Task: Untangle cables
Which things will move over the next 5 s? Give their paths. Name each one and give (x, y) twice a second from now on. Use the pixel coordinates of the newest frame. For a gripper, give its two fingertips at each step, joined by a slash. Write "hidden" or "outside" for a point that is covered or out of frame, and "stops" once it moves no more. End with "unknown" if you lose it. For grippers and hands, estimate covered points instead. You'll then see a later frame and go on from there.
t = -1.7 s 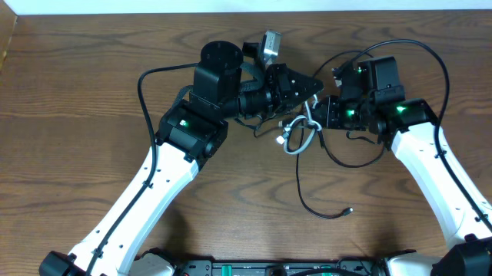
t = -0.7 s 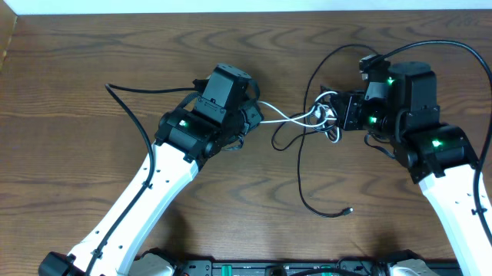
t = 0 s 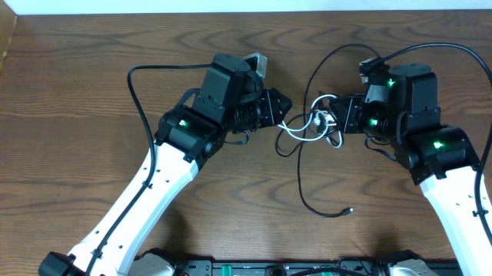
white cable: (316, 123) (313, 124) (322, 136) (337, 155) (351, 172) (351, 172) (350, 172) (339, 170) (315, 161) (290, 130) (279, 126)
black cable: (334, 126) (334, 126) (337, 130) (342, 136) (346, 141) (346, 141) (345, 141) (339, 138) (322, 130) (305, 126) (299, 127)
robot's left gripper: (278, 105)/(290, 103) (260, 110)/(276, 104) (259, 112)/(275, 105) (254, 121)/(270, 114) (243, 124)/(259, 118) (229, 124)/(246, 116) stops
robot's right gripper: (332, 103)/(332, 103) (335, 101)/(335, 101) (327, 100)/(331, 101) (334, 116)/(356, 119) (333, 140)/(356, 143) (327, 159)/(350, 159) (327, 162)/(348, 160) (325, 160)/(333, 158) (305, 146)/(305, 146) (283, 92)/(283, 92) (282, 108)/(316, 107)

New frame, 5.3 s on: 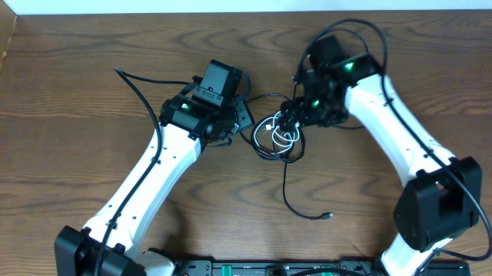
white cable: (277, 133) (275, 133) (277, 125) (289, 110) (301, 133) (304, 148) stops
black cable: (299, 129) (299, 129) (297, 129) (299, 129) (304, 134) stops
robot's left gripper: (228, 124)/(247, 115) (228, 124)/(247, 115) (229, 124)/(247, 116) (230, 125)/(248, 116) (233, 129)/(251, 120) (235, 129)/(253, 121) (243, 136)/(269, 130) (253, 145)/(288, 144) (256, 155)/(293, 153) (257, 160)/(294, 156) (262, 161)/(297, 153)
robot's right gripper: (281, 129)/(314, 124) (287, 140)/(287, 140) (275, 114)/(275, 114) (287, 64)/(287, 64) (312, 16)/(312, 16) (354, 32)/(379, 31) (335, 61)/(379, 67) (375, 68)/(417, 84) (406, 75)/(447, 96) (401, 84)/(440, 104) (396, 91)/(433, 113)

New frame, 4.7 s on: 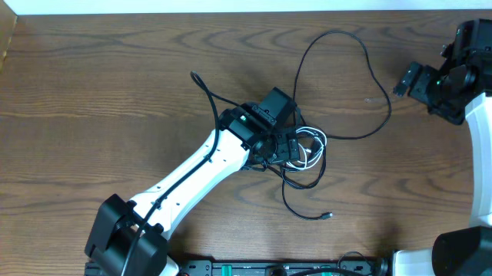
white cable: (304, 148) (304, 148) (304, 148) (304, 148) (301, 136) (298, 125) (294, 111) (284, 102) (280, 105) (283, 109) (287, 110)
black cable: (306, 136) (306, 136) (306, 136) (306, 136) (305, 139) (304, 141) (301, 141) (298, 139) stops
robot's left gripper: (255, 160)/(292, 154) (277, 160)/(312, 152) (286, 162)/(317, 158) (302, 159)/(306, 158) (313, 145)/(315, 145) (331, 103)/(333, 103) (316, 45)/(317, 45) (294, 7)/(295, 7) (298, 31)/(299, 30) (307, 31)/(308, 30) (309, 32)/(310, 31)
robot's right gripper: (398, 88)/(437, 108) (395, 90)/(430, 113) (393, 90)/(429, 113) (393, 90)/(428, 113) (389, 91)/(425, 113) (371, 92)/(409, 111) (364, 99)/(401, 116) (352, 110)/(387, 127) (335, 113)/(368, 128) (309, 114)/(341, 124) (303, 125)/(319, 129)

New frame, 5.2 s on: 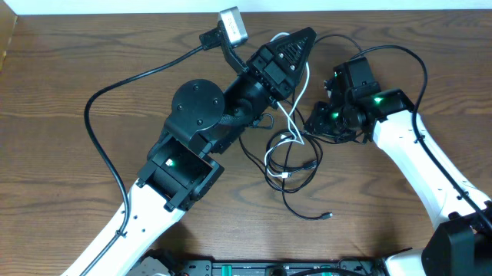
white cable: (287, 110) (287, 110) (286, 111) (285, 112) (285, 112) (282, 109) (285, 110) (294, 117) (290, 117) (235, 70) (194, 52)
robot's left gripper: (309, 32)/(310, 31) (309, 32)/(310, 31) (309, 32)/(310, 32) (309, 36)/(310, 35) (309, 36)/(310, 35) (309, 36)/(310, 35) (311, 30)/(312, 29) (341, 40)/(341, 39) (315, 25)/(315, 24) outside outside
robot's right gripper: (306, 127)/(315, 129) (307, 132)/(309, 132) (293, 129)/(294, 130) (296, 130)/(296, 130) (308, 132)/(308, 132) (287, 135)/(287, 135) (284, 127)/(284, 127) (276, 123)/(276, 123) (297, 125)/(297, 125) (310, 121)/(334, 129) (306, 120)/(330, 128)

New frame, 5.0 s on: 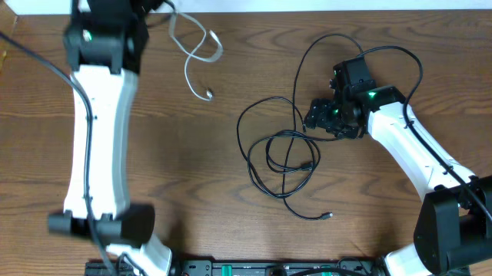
white cable: (194, 52) (175, 25) (128, 24) (74, 40) (66, 44) (62, 44) stops
robot's left gripper: outside outside outside outside/(23, 8) (37, 38)/(56, 14) (31, 45)/(45, 18) (131, 57)/(140, 29) (230, 65)/(260, 61) (258, 55)/(291, 62) (283, 69)/(311, 76) (288, 87)/(305, 91)
robot's right gripper: (306, 120)/(330, 128) (306, 126)/(330, 133) (304, 130)/(331, 137) (304, 131)/(332, 138) (304, 132)/(332, 140) (297, 138)/(327, 144) (305, 136)/(340, 145) (362, 126)/(400, 143) (366, 130)/(405, 148) stops

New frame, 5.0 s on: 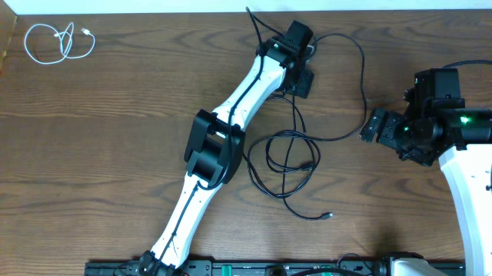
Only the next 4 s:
black cable: (292, 142) (292, 142) (292, 142) (299, 139) (309, 146) (303, 147) (298, 148) (294, 148) (291, 149)
robot's left gripper: (288, 87)/(305, 91) (289, 93)/(300, 96) (293, 93)/(294, 94) (313, 81)/(314, 81) (318, 66)/(320, 66) (302, 75)/(304, 75) (279, 92)/(280, 93) (266, 108)/(268, 109) (198, 90)/(200, 90)
robot's right gripper: (364, 131)/(403, 149) (364, 131)/(403, 149) (364, 131)/(402, 148) (364, 125)/(403, 142) (365, 101)/(402, 117) (352, 63)/(390, 63) (324, 68)/(358, 55) (313, 60)/(324, 54) (318, 71)/(318, 71)

